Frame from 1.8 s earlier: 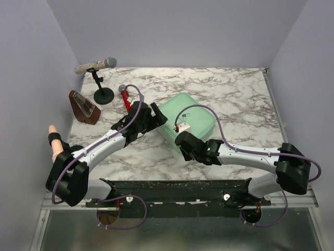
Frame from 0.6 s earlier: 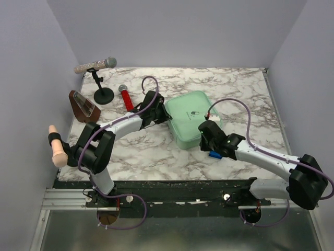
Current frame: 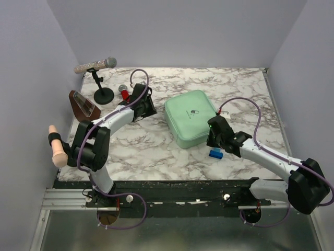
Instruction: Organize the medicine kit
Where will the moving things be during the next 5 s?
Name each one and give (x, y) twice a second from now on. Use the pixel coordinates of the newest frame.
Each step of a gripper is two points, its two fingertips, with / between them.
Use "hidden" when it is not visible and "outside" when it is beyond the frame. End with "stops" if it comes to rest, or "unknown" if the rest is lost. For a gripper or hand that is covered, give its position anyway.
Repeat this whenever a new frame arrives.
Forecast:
mint green medicine case: (192, 118) (192, 118) (191, 119) (188, 118) (185, 115) (187, 116) (188, 116) (188, 116) stops
robot's left gripper: (154, 113)/(157, 112) (172, 129)/(186, 125) (177, 137)/(191, 133) (169, 138)/(182, 134) (157, 126)/(160, 125) (156, 123)/(162, 120) (161, 134)/(175, 129) (168, 132)/(181, 128) (165, 123)/(165, 123) (164, 120)/(164, 120) (158, 111)/(158, 111)
robot's right gripper: (209, 140)/(209, 140) (209, 140)/(209, 140) (204, 142)/(204, 142) (195, 142)/(195, 142) (187, 143)/(187, 143) (195, 143)/(195, 143) (198, 145)/(198, 145) (191, 146)/(191, 146) (184, 145)/(184, 145) (209, 138)/(209, 138) (205, 140)/(205, 140)

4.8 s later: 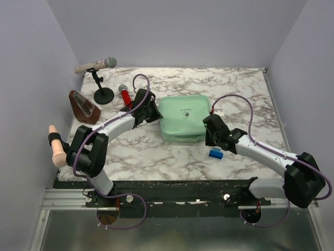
robot's left gripper: (161, 116)/(161, 116) (144, 118)/(154, 113) (168, 134)/(181, 127) (170, 130)/(181, 125) (163, 118)/(163, 118) (163, 118)/(163, 118) (154, 121)/(163, 116) (177, 131)/(192, 125) (173, 127)/(175, 126) (162, 121)/(162, 121) (162, 120)/(162, 120)
robot's right gripper: (209, 140)/(209, 140) (205, 141)/(205, 141) (204, 141)/(204, 141) (200, 143)/(200, 143) (189, 144)/(189, 144) (201, 139)/(201, 139) (207, 136)/(207, 136) (207, 137)/(207, 137) (197, 143)/(197, 143) (197, 142)/(197, 142) (209, 135)/(209, 135)

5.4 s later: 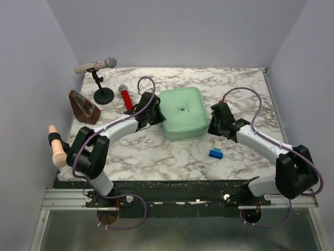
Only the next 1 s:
robot's right gripper: (211, 129)/(211, 129) (215, 123)/(217, 123) (219, 114)/(231, 117)

